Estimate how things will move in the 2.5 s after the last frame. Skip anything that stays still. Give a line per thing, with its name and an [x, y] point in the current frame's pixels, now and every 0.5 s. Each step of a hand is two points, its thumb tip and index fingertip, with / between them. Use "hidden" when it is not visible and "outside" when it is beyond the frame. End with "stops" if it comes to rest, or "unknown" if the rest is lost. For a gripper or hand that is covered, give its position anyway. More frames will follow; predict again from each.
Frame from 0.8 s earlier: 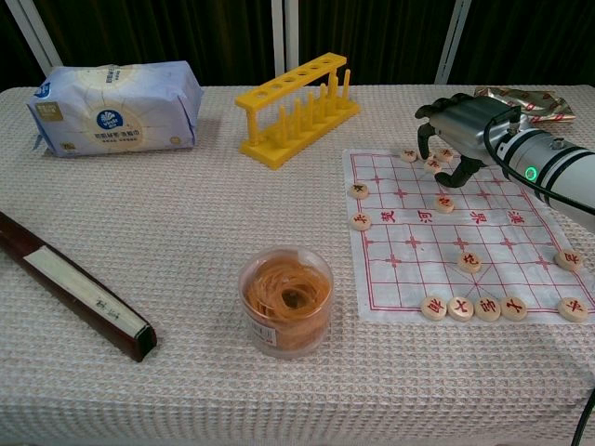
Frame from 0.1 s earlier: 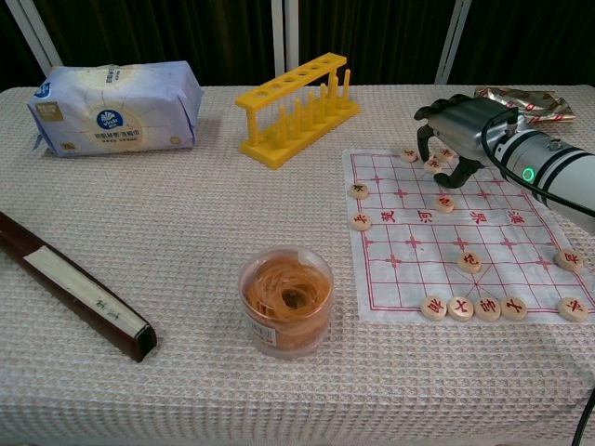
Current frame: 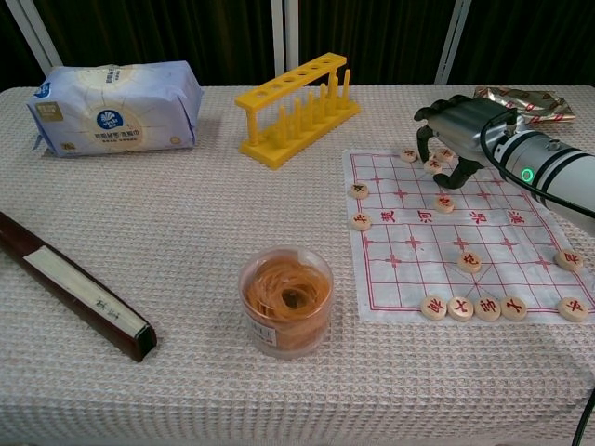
round wooden xiangqi piece: [433, 166] [437, 152] [436, 144] [429, 147] stops
right robot hand: [436, 177]/[425, 160] [438, 162]/[428, 145] [436, 154]/[428, 137] [430, 156]/[421, 140] stops

